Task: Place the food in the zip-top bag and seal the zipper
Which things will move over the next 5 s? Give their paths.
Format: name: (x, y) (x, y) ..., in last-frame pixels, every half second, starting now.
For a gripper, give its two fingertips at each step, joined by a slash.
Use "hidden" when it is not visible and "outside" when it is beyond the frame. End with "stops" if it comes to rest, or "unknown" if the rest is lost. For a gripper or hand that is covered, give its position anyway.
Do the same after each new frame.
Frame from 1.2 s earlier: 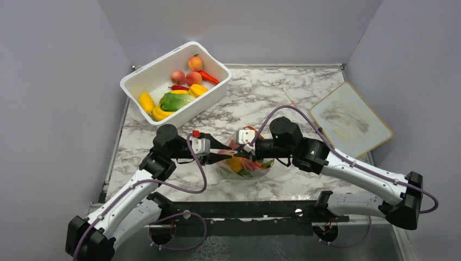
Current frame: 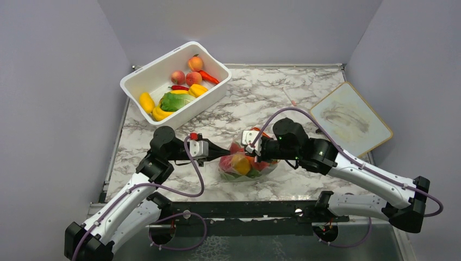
clear zip-top bag of food with red zipper: (248, 157) (246, 157) (245, 156) (245, 155) (245, 156) (247, 162) (248, 160) (248, 160) (249, 163) (247, 166) (237, 165)
robot's left gripper: (231, 153)/(231, 153) (234, 146)/(234, 158) (235, 151)/(235, 155) (235, 151)/(235, 151) (231, 145)/(231, 145) (230, 143)/(230, 143) (228, 141)/(228, 141) (225, 138)/(225, 138) (221, 137)/(221, 137) (223, 132)/(225, 152) (230, 136)/(230, 155)
robot's right gripper: (245, 153)/(245, 151) (239, 153)/(239, 152) (235, 154)/(235, 152) (235, 153)/(235, 151) (238, 148)/(239, 146) (243, 147)/(244, 145) (247, 146)/(248, 144) (253, 147)/(253, 145) (262, 148)/(263, 147) (252, 154)/(253, 152) (241, 152)/(241, 150)

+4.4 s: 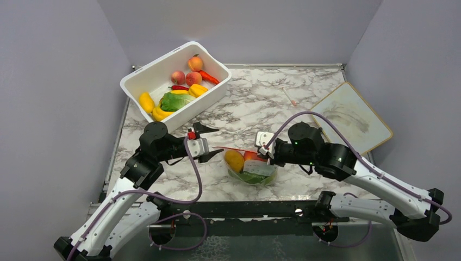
clear zip-top bag of food with red zipper: (249, 166) (240, 165) (235, 164) (237, 161) (239, 158) (237, 160) (230, 169) (225, 177) (229, 161) (237, 147) (239, 144)
robot's left gripper: (220, 131)/(224, 149) (230, 135)/(230, 155) (230, 145)/(230, 149) (228, 148)/(228, 148) (223, 141)/(223, 141) (222, 141)/(222, 141) (213, 158)/(213, 158) (207, 131)/(218, 149) (186, 114)/(207, 130) (179, 119)/(202, 127) (182, 119)/(204, 124)
robot's right gripper: (257, 154)/(258, 152) (243, 153)/(243, 151) (240, 152)/(240, 150) (242, 150)/(242, 148) (260, 145)/(260, 143) (268, 150)/(268, 148) (258, 173)/(258, 171) (255, 157)/(256, 155) (261, 138)/(262, 137) (265, 121)/(267, 120) (261, 114)/(281, 106)

